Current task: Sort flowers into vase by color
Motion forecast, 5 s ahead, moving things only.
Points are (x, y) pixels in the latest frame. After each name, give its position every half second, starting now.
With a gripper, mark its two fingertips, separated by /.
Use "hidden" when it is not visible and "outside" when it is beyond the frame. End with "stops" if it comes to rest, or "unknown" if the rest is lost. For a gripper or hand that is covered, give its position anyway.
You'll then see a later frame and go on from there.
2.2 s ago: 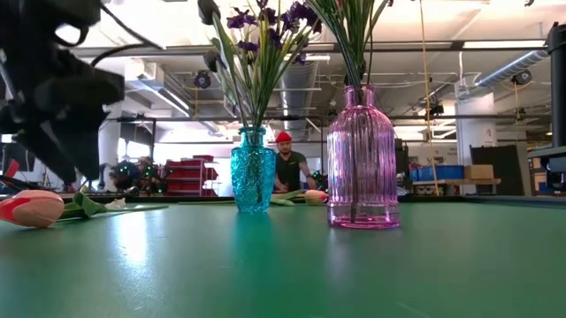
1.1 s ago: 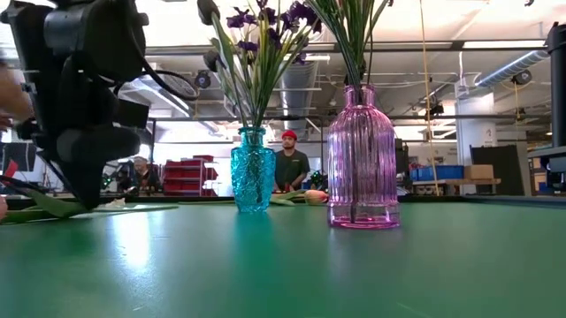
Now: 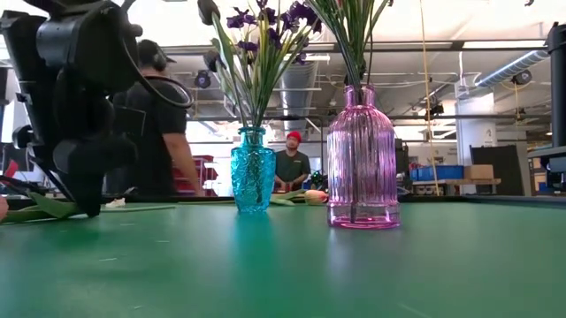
pink tulip with green stem: (44, 209) (34, 203) (14, 65) hidden hidden hidden hidden hidden hidden hidden hidden
robot's left gripper: (82, 208)/(91, 214) (77, 209)/(77, 209) (48, 96)/(48, 96) outside outside outside outside outside outside outside outside

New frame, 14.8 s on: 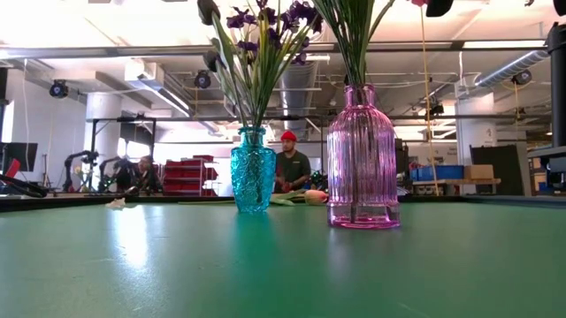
pink tulip with green stem: (378, 21) (378, 21) (378, 21) (378, 21) (377, 23) (374, 32) (378, 38) (378, 39) (371, 40) (366, 41) (362, 43)
robot's right gripper: outside outside outside outside outside outside outside outside outside outside (320, 4)/(320, 5)

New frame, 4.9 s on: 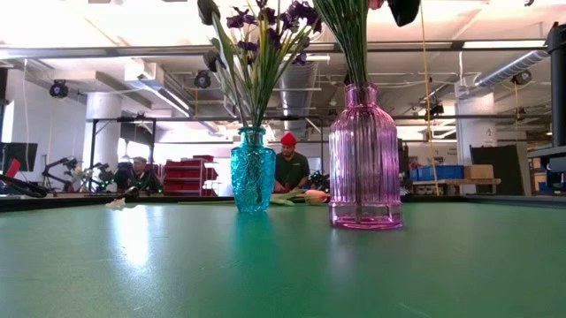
robot's left gripper: outside outside outside outside outside outside (236, 50)/(247, 27) (306, 70)/(328, 46) (315, 72)/(339, 42) (335, 92)/(378, 69) (342, 145)/(386, 134)
robot's right gripper: outside (320, 1)/(320, 2) outside outside outside outside outside outside outside outside outside

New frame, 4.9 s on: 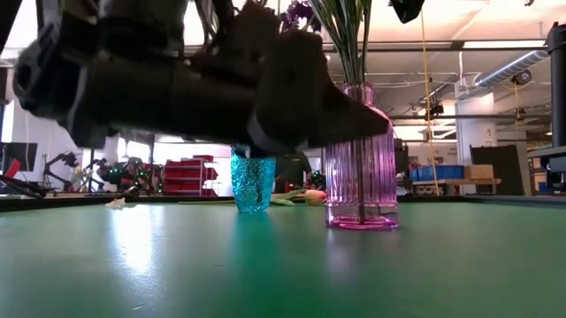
robot's left gripper: (338, 136)/(381, 125) (347, 162)/(387, 152) (356, 165)/(383, 159) (356, 169)/(382, 163) (356, 170)/(383, 164) (352, 179)/(382, 173) (352, 181)/(379, 177) (352, 182)/(378, 179) stops
robot's right gripper: outside outside outside outside outside (341, 0)/(341, 1) outside (339, 0)/(339, 1) (337, 9)/(337, 10) (336, 27)/(336, 28) (334, 15)/(334, 16)

